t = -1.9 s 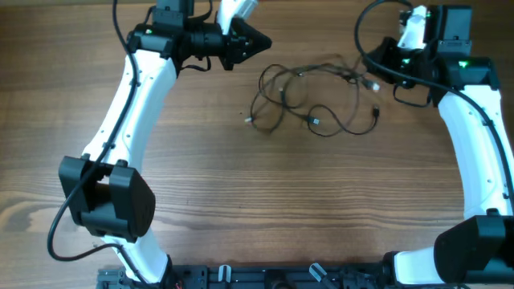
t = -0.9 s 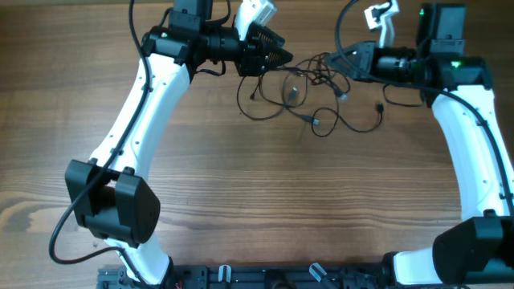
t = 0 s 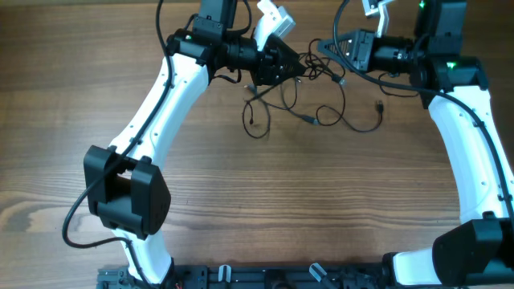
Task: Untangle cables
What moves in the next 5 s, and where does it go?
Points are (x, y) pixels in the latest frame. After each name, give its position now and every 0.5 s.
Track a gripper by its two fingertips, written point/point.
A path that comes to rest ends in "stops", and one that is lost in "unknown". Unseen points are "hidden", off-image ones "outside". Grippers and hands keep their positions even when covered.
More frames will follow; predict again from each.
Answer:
thick black USB cable: (294, 90) (292, 90) (292, 89) (292, 88) (292, 88) (292, 86) (297, 80) (315, 84) (313, 88) (300, 87) (297, 97)
long thin black cable: (326, 95) (328, 93) (328, 93) (327, 92) (327, 92) (321, 88) (313, 80) (329, 84) (343, 99) (332, 91) (322, 99)
short thin black cable: (263, 106) (268, 109) (266, 108) (265, 107) (265, 106) (261, 103) (252, 97) (257, 110) (262, 105) (248, 111) (240, 117)
robot's left gripper: (299, 60)/(304, 70) (293, 59)/(299, 70) (294, 59)/(300, 71) (299, 64)/(305, 77) (298, 62)/(301, 69) (288, 52)/(288, 52) (272, 37)/(272, 37) (264, 40)/(264, 41) (251, 36)/(257, 43) (249, 46)/(253, 51) (247, 44)/(251, 49)
robot's right gripper: (319, 46)/(319, 46) (322, 42)/(322, 42) (324, 40)/(324, 40) (324, 38)/(324, 38) (322, 38)/(323, 39) (328, 43)/(328, 43) (346, 54)/(346, 54) (368, 59)/(368, 59) (359, 64)/(359, 64) (318, 44)/(318, 44) (326, 73)/(348, 78)

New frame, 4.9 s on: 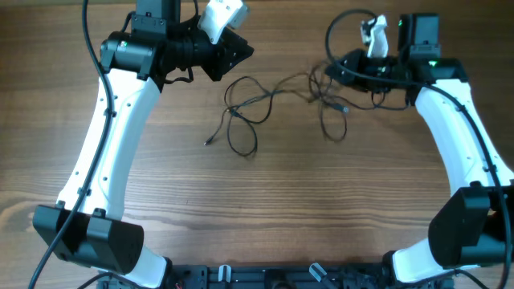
robot's right gripper: (327, 72)/(335, 75) (323, 79)/(346, 81) (312, 101)/(330, 102) (311, 109)/(326, 106) (307, 113)/(319, 110) (311, 110)/(325, 104) (313, 109)/(327, 99) (309, 110)/(321, 101) (309, 106)/(320, 97) (310, 110)/(320, 102) (315, 98)/(315, 98)

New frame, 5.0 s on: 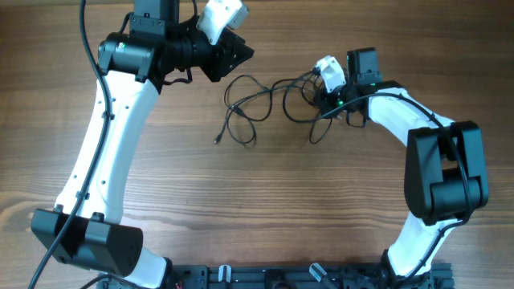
thick black USB cable: (299, 94) (305, 83) (310, 83) (310, 86) (308, 89) stops
long thin black cable: (318, 100) (316, 95) (315, 90) (312, 90) (308, 92) (307, 92) (307, 93) (307, 93) (306, 92) stops
short thin black cable: (243, 111) (249, 104) (252, 102) (253, 102) (252, 104) (252, 105) (252, 107) stops
robot's left gripper: (245, 45)/(251, 52) (244, 44)/(253, 55) (255, 61)/(262, 74) (263, 54)/(270, 70) (265, 56)/(270, 68) (272, 59)/(274, 66) (287, 65)/(288, 68) (286, 67)/(287, 70) (290, 61)/(291, 67) (293, 62)/(293, 67) (290, 72)/(290, 72)
robot's right gripper: (315, 98)/(315, 98) (326, 74)/(326, 74) (331, 63)/(332, 63) (318, 68)/(318, 68) (310, 73)/(311, 73) (310, 73)/(310, 73) (310, 74)/(310, 73) (310, 73)/(310, 73) (309, 72)/(309, 72) (308, 71)/(308, 71) (306, 66)/(306, 66)

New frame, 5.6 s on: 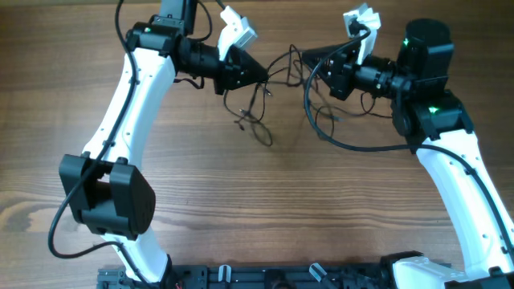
long thin black cable: (300, 90) (298, 90) (297, 90) (296, 89) (294, 86) (293, 85) (293, 85) (293, 85) (293, 86) (293, 85) (281, 85)
robot's left gripper: (265, 74)/(266, 76) (260, 78)/(261, 81) (262, 75)/(264, 83) (278, 79)/(279, 87) (273, 60)/(276, 72) (281, 56)/(284, 70) (279, 59)/(281, 70) (277, 59)/(279, 69) (281, 64)/(282, 74) (287, 65)/(287, 65) (264, 56)/(264, 57)

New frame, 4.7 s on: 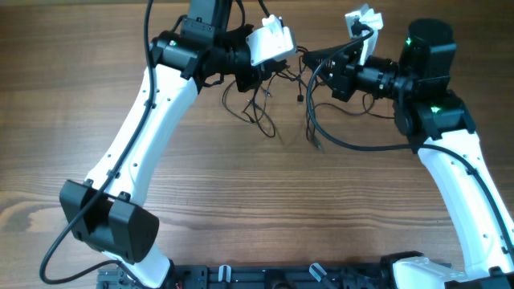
long thin black cable: (292, 85) (278, 85) (280, 89) (284, 93) (288, 90) (289, 89) (289, 88) (287, 85) (290, 85) stops
robot's left gripper: (284, 64)/(284, 64) (259, 54)/(259, 54) (252, 48)/(254, 54) (250, 41)/(253, 47) (257, 55)/(260, 63) (267, 64)/(269, 71) (284, 67)/(285, 73) (280, 68)/(281, 71) (281, 70)/(282, 71) (284, 60)/(290, 74) (290, 60)/(294, 71)

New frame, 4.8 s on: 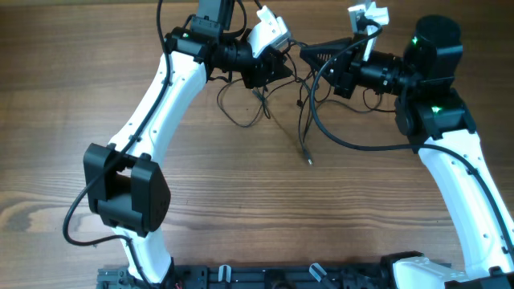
thick black USB cable: (300, 92) (301, 92) (301, 91) (299, 91) (300, 90) (304, 90) (315, 85) (331, 88) (339, 95) (339, 96) (295, 99)
long thin black cable: (292, 85) (293, 84) (291, 83) (281, 79) (259, 70) (251, 69) (239, 55) (222, 56) (198, 55) (182, 61) (158, 78)
short thin black cable: (243, 102) (243, 102) (243, 102) (243, 101) (237, 98) (236, 98) (233, 99) (233, 101) stops
robot's left gripper: (287, 61)/(291, 73) (293, 60)/(297, 71) (297, 61)/(297, 61) (282, 53)/(282, 53) (241, 37)/(241, 37) (216, 33)/(216, 33) (154, 25)/(154, 25) (128, 21)/(128, 21) (84, 21)/(84, 21) (57, 23)/(57, 23) (54, 24)/(54, 24)
robot's right gripper: (302, 53)/(302, 53) (302, 52)/(302, 52) (301, 52)/(301, 52) (301, 54)/(302, 54) (308, 56)/(308, 56) (340, 67)/(340, 67) (382, 74)/(383, 74) (412, 88)/(412, 88) (425, 99)/(425, 99) (425, 98)/(426, 98) (397, 78)/(427, 94)

